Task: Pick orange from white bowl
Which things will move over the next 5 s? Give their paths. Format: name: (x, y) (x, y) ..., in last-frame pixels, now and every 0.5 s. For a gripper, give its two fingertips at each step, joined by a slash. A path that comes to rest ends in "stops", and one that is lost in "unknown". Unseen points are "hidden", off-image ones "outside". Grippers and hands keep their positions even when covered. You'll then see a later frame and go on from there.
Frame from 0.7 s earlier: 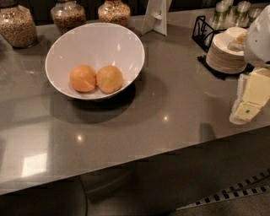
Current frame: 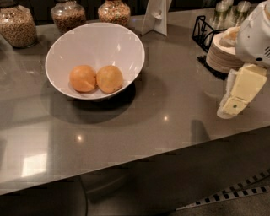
robot gripper: (224, 115)/(221, 42) (191, 100)/(191, 33) (170, 92)/(174, 28) (157, 86)/(162, 25) (143, 81)/(150, 22) (130, 82)/(138, 26) (116, 78)/(121, 37) (105, 76)/(107, 49) (104, 83)/(106, 53) (104, 90)/(106, 55) (105, 92)/(107, 58)

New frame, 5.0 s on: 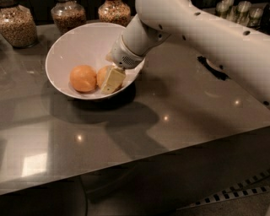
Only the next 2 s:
orange: (110, 79) (110, 79) (110, 77) (110, 75) (110, 73)

